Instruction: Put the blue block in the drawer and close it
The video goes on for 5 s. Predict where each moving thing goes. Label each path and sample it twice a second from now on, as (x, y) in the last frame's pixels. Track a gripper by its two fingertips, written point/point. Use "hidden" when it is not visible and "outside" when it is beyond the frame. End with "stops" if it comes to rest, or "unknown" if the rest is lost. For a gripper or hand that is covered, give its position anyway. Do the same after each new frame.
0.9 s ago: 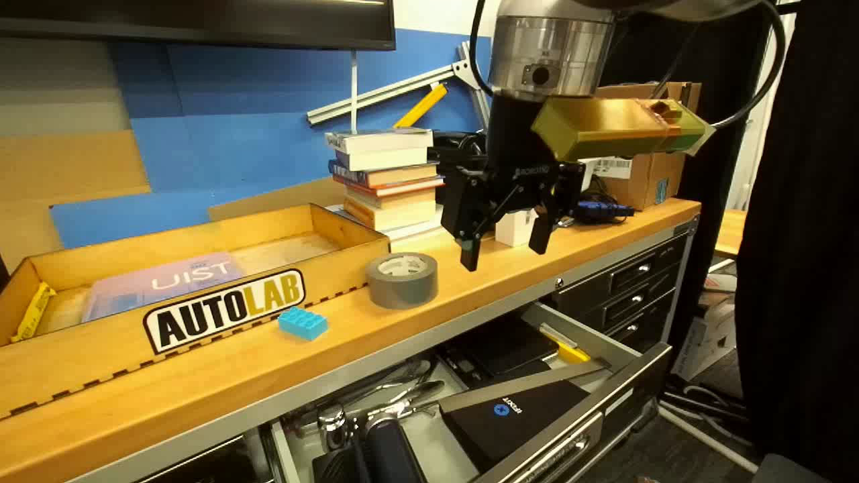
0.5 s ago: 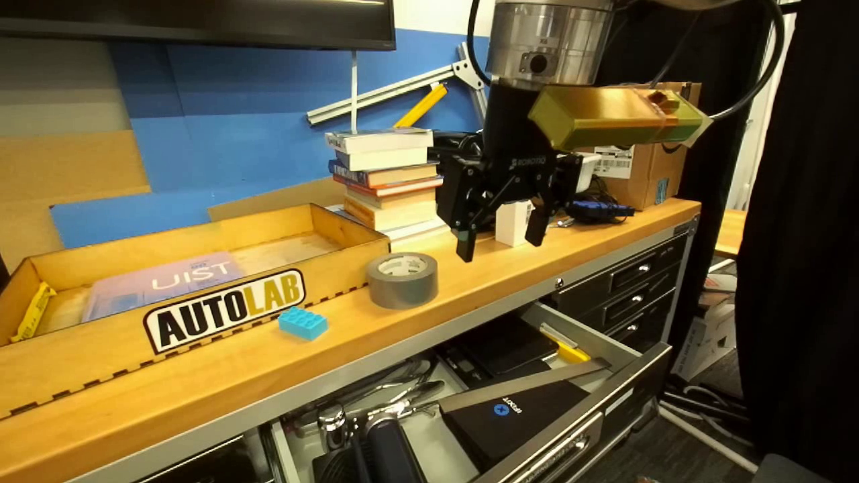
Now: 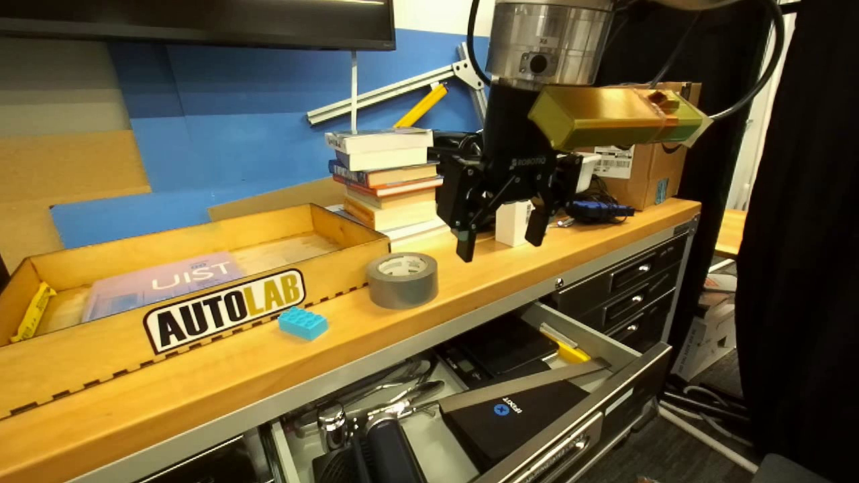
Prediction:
blue toy block: (303, 323) (303, 323) (303, 323) (303, 323) (303, 323) (305, 324) (295, 327) (361, 354) (413, 376) (446, 391) (480, 405)
gripper: (530, 242)/(467, 256) (507, 246)/(443, 264) (405, 273)/(329, 297) (353, 304)/(283, 329) (341, 308)/(280, 331) (329, 319)/(290, 334) (309, 331)/(284, 338) (356, 349)/(331, 359) (446, 393)/(421, 405) (494, 397)/(469, 404) (522, 374)/(473, 382)

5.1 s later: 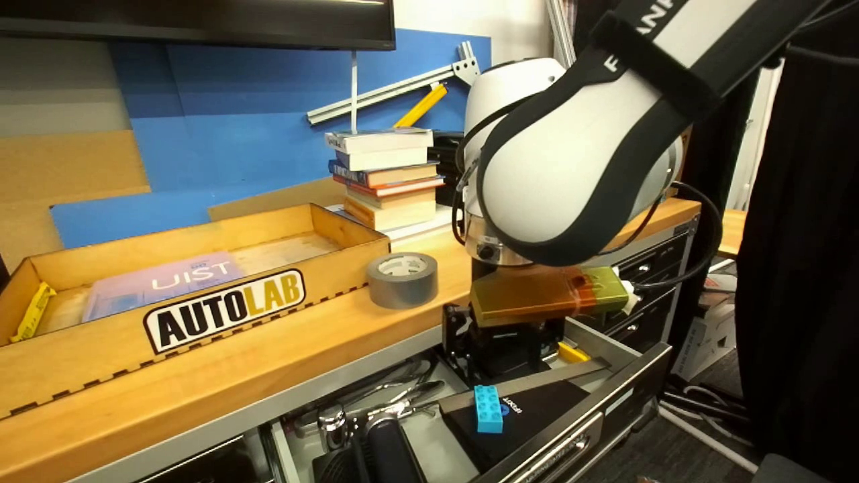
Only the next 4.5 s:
black metal drawer: (472, 402) (472, 402) (473, 403) (481, 409) (482, 410) (483, 410) (455, 407) (414, 402) (398, 397) (397, 396)
gripper: (529, 368)/(471, 378) (581, 401)/(513, 427) (579, 472)/outside outside outside outside outside (475, 419)/(414, 419) (463, 410)/(407, 401) (449, 413)/(392, 400)

